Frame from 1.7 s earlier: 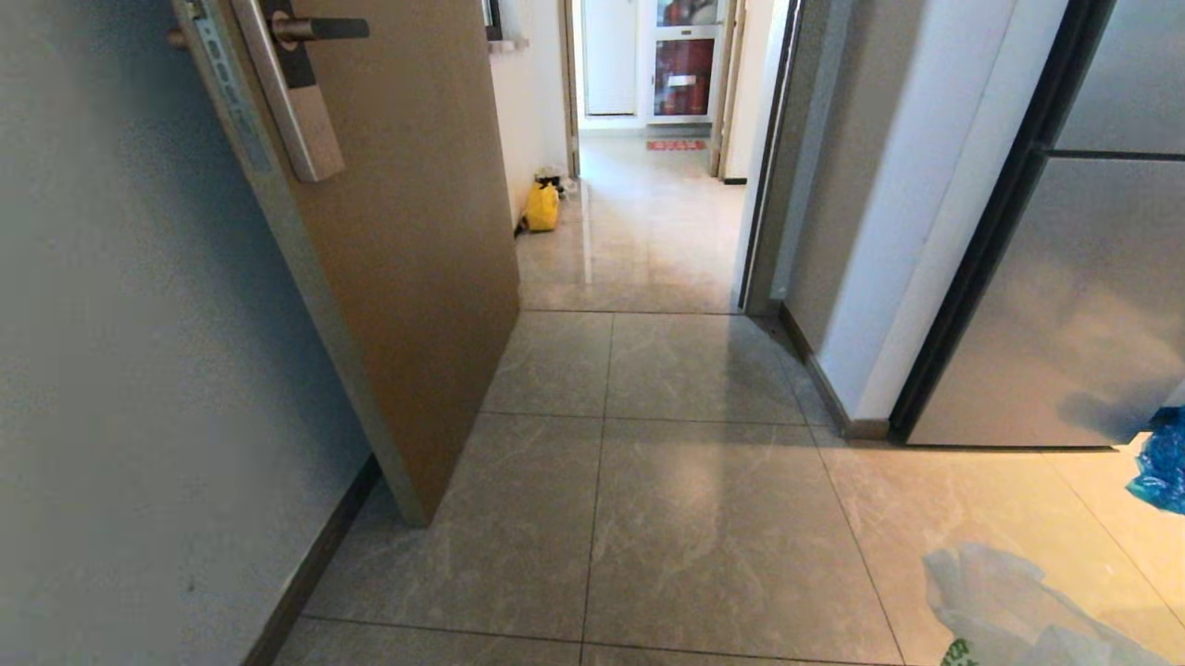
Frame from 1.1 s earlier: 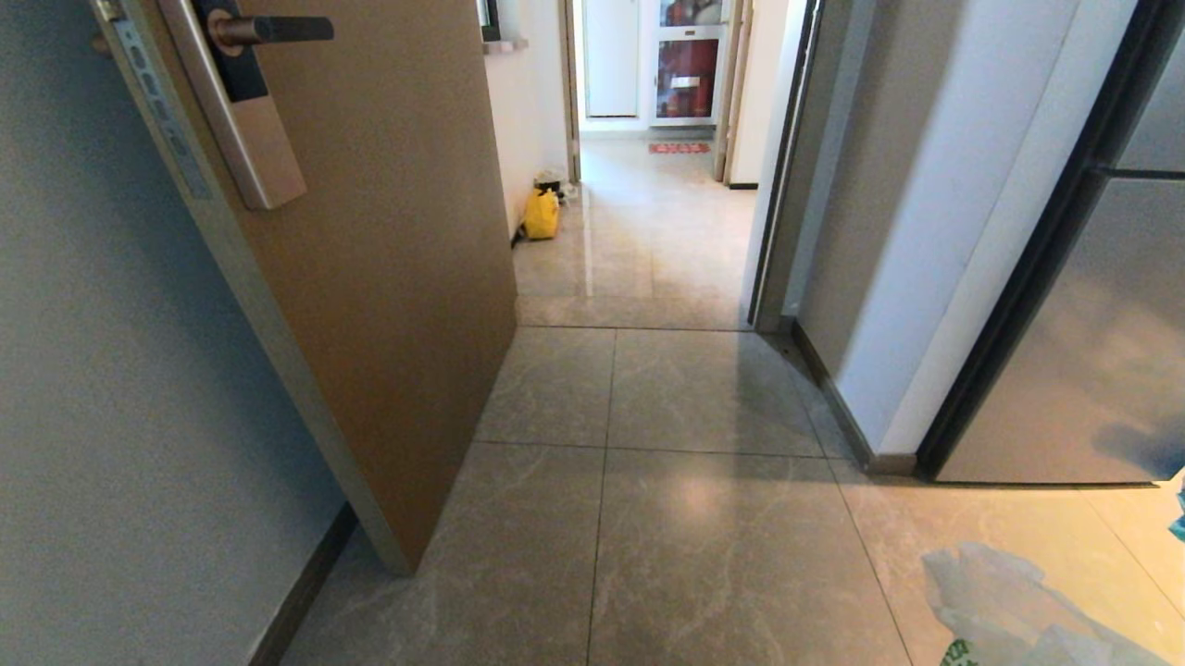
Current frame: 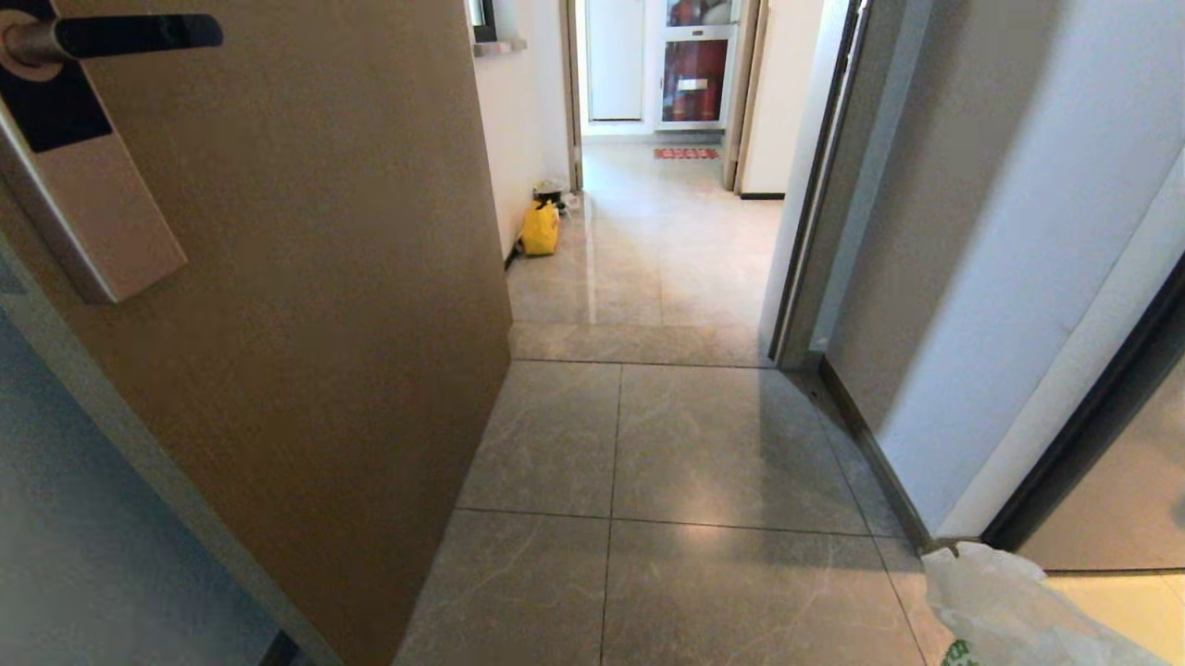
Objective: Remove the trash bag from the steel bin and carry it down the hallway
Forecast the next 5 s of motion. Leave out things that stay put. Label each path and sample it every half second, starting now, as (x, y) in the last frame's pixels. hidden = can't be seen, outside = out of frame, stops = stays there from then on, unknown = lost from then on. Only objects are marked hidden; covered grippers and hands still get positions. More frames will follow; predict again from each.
white plastic trash bag with green print: (1016, 618) (1016, 618) (1016, 618) (1015, 618) (1013, 617) (1012, 615) (995, 616) (1030, 616) (1058, 619) (1070, 620) (1031, 619)

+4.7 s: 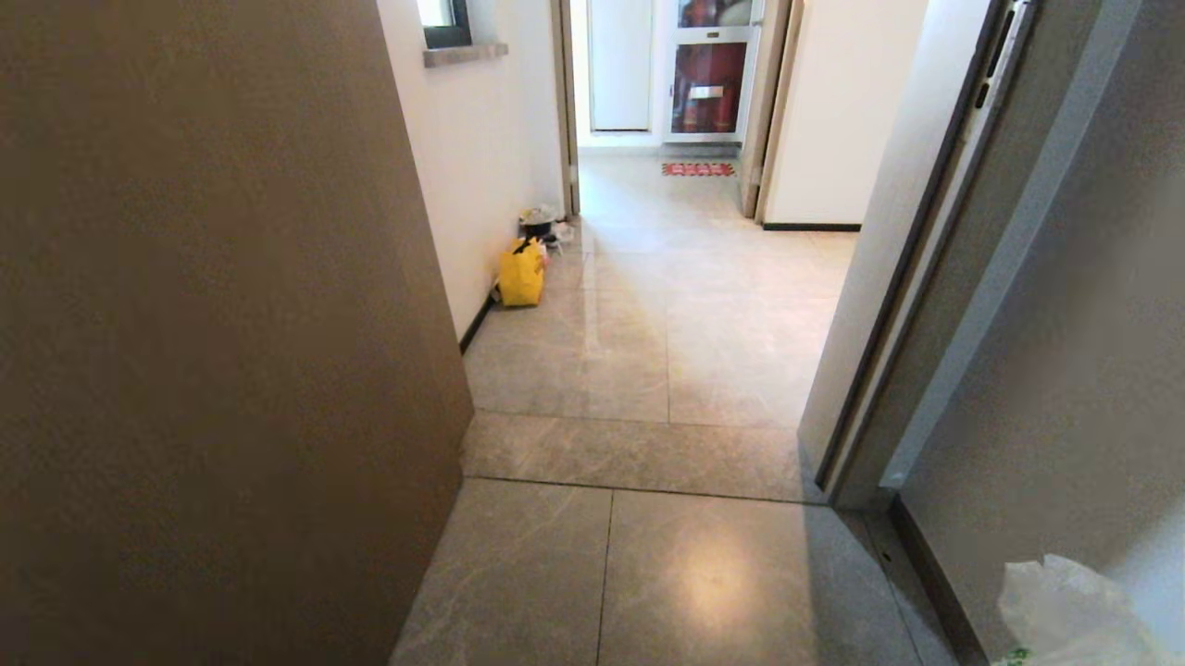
white plastic trash bag with green print: (1074, 620) (1010, 618) (1031, 618) (1024, 617) stops

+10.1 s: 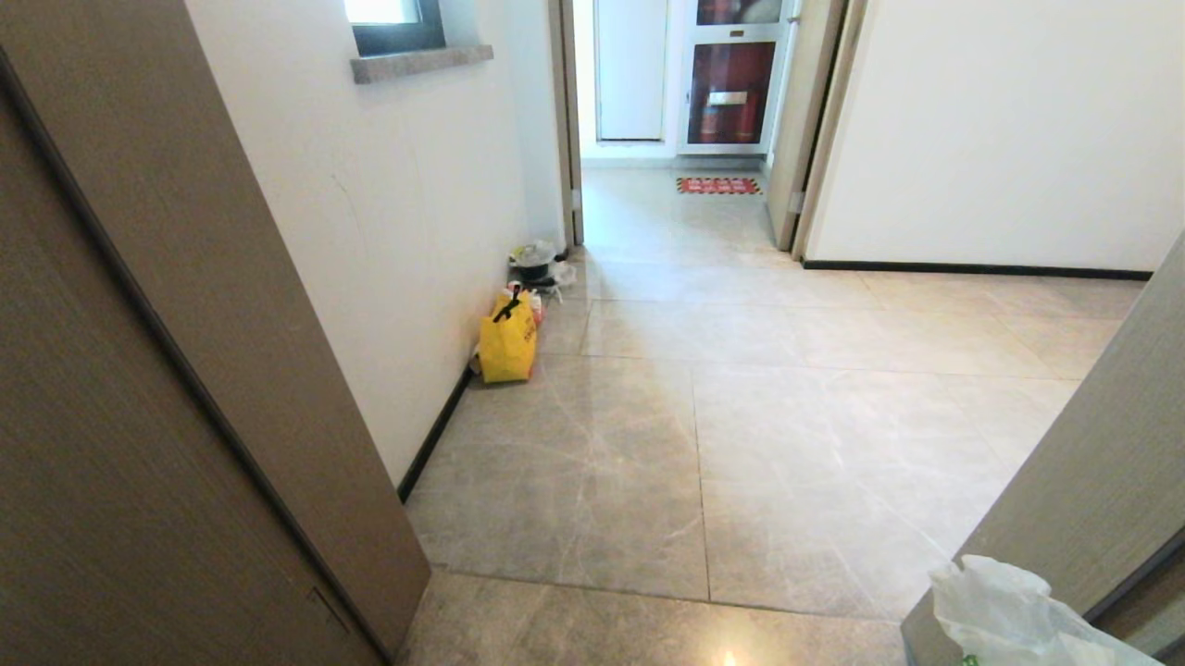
white plastic trash bag with green print: (1022, 623) (1023, 615) (1019, 619) (1003, 618) (1000, 618) (1039, 623) (1078, 627) (1039, 616) (1025, 618) stops

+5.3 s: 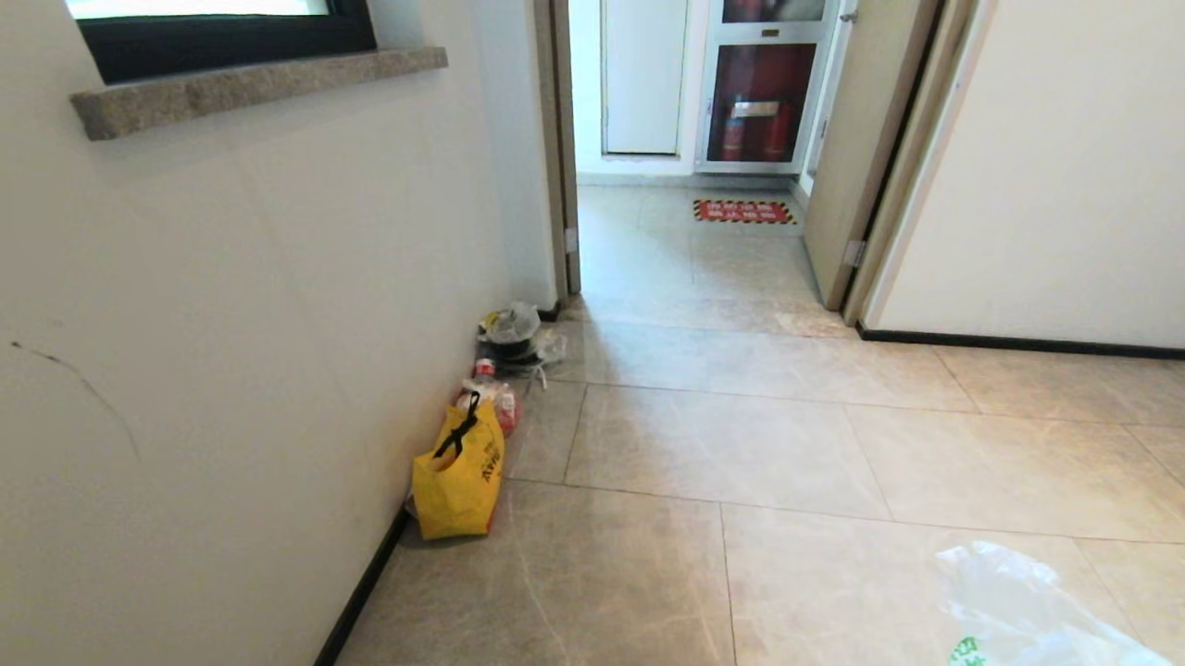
white plastic trash bag with green print: (1024, 616) (1020, 611) (1022, 622) (1021, 618) (1025, 618) (1020, 618) (1016, 613) (1001, 618) (1032, 615) (1007, 614) (990, 617)

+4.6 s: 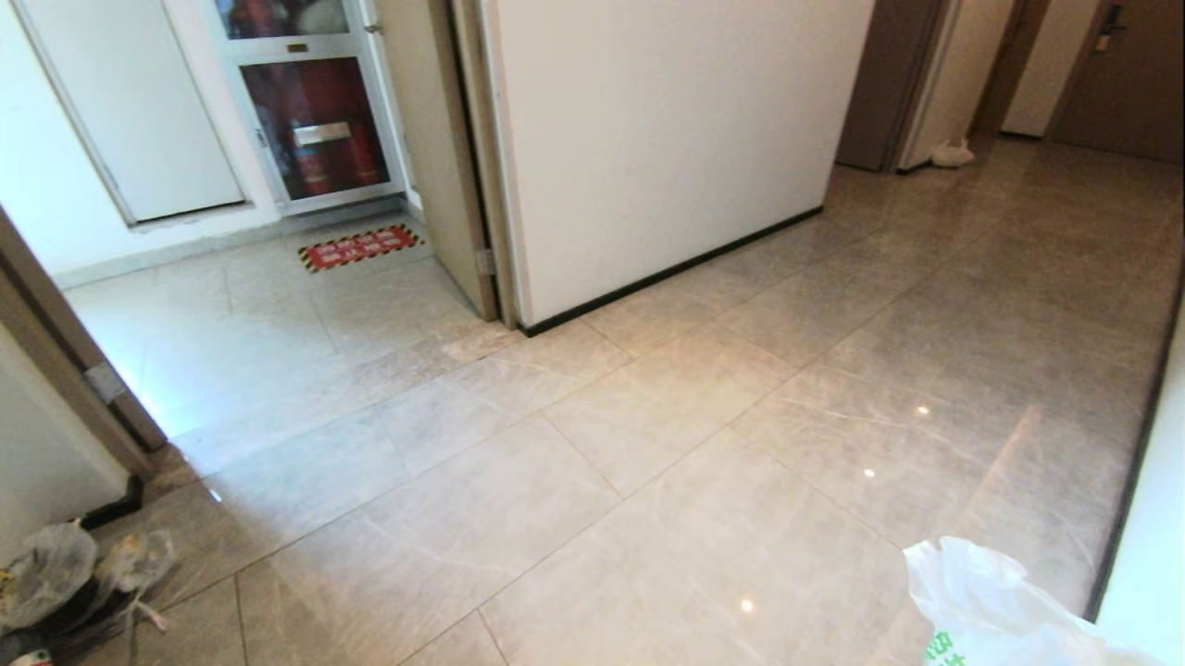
white plastic trash bag with green print: (1000, 614) (987, 618) (975, 622) (964, 625) (989, 622) (964, 622) (974, 620) (1007, 620) (985, 620) (999, 615) (1013, 610)

